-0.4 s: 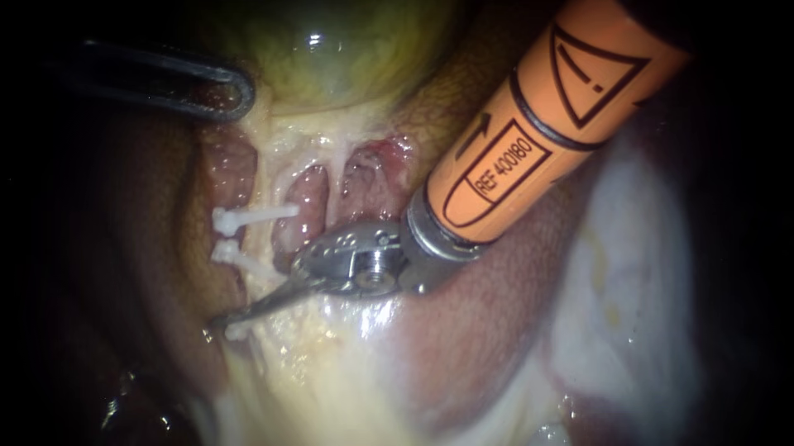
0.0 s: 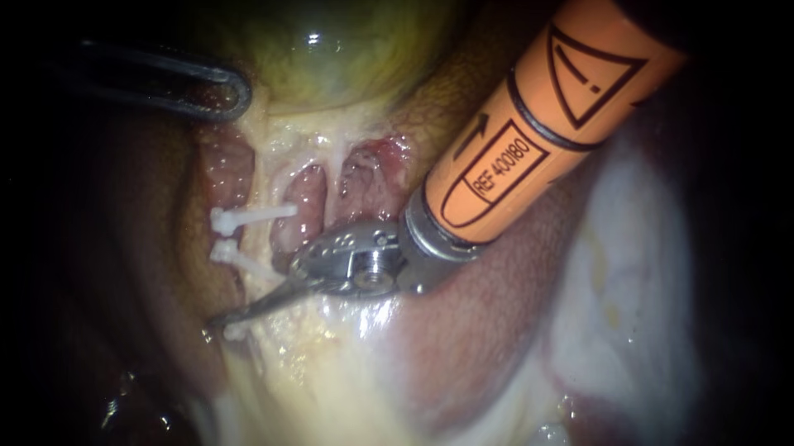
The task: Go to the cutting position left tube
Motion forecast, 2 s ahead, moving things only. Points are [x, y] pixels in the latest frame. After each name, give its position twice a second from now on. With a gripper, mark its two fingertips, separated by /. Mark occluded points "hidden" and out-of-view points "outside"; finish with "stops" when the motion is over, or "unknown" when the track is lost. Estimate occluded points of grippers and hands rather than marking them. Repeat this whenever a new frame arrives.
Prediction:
pale tube with white clips: [266, 248] [293, 235] stops
right gripper: [207, 325]/[218, 321] [244, 282]/[256, 275] [254, 289]/[249, 255] [238, 285]/[201, 225] [226, 265]/[189, 206]

